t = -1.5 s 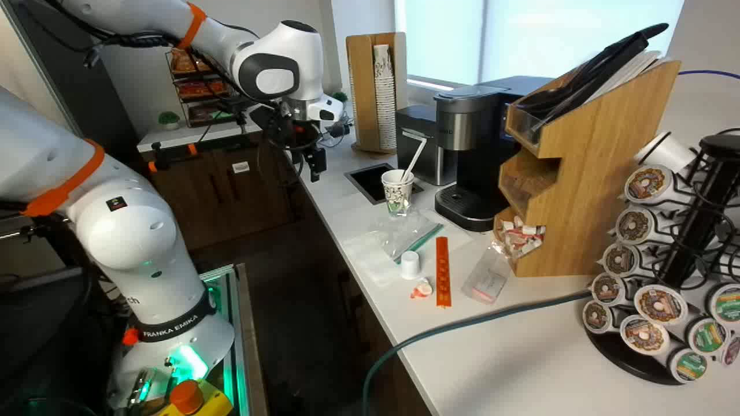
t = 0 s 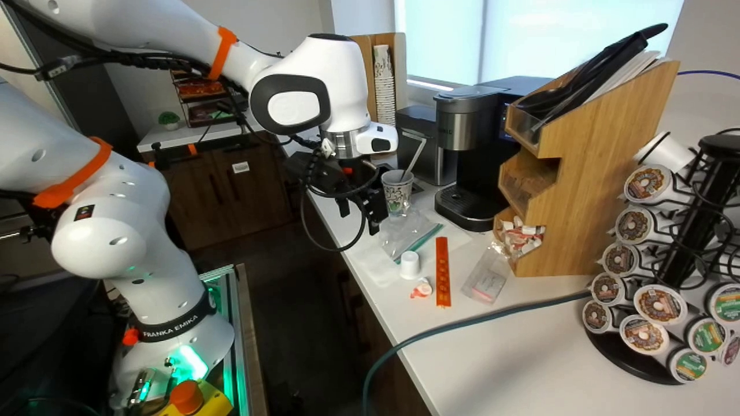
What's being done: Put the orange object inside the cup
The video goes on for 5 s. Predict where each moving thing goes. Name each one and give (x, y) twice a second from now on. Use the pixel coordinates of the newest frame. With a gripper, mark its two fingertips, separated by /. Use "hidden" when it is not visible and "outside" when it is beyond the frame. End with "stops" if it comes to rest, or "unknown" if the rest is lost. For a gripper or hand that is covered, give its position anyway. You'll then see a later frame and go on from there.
flat orange strip: (443, 272) (443, 272) (443, 272) (443, 272) (443, 272) (443, 272) (443, 271) (444, 271) (445, 271) (446, 263) (448, 242)
gripper: (374, 233)/(346, 217) (393, 229)/(355, 215) (409, 231)/(368, 220) (424, 261)/(379, 253) (442, 272)/(394, 271) (457, 289)/(410, 292) (462, 288)/(416, 294) (461, 295)/(421, 301) (455, 299)/(439, 301) (450, 296)/(447, 296) (462, 266)/(458, 268)

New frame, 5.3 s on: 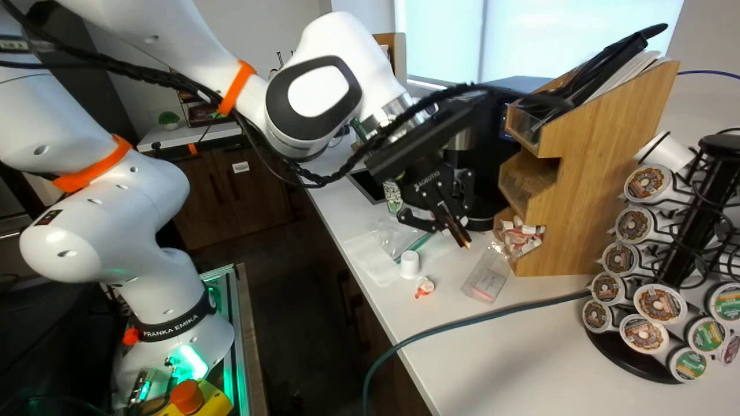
flat orange strip: (451, 225) (436, 172) (430, 155) (424, 141) (408, 136) (402, 138) (406, 137) (407, 141) (405, 149) (404, 152) (404, 158)
gripper: (466, 242)/(463, 244) (454, 158)/(452, 161) (452, 154)/(450, 157) (448, 128)/(447, 131) (425, 110)/(424, 112) (421, 113)/(420, 115) (422, 103)/(422, 104) (421, 112)/(421, 113) (419, 118)/(419, 119) (417, 119)/(418, 120) (416, 129)/(416, 129)

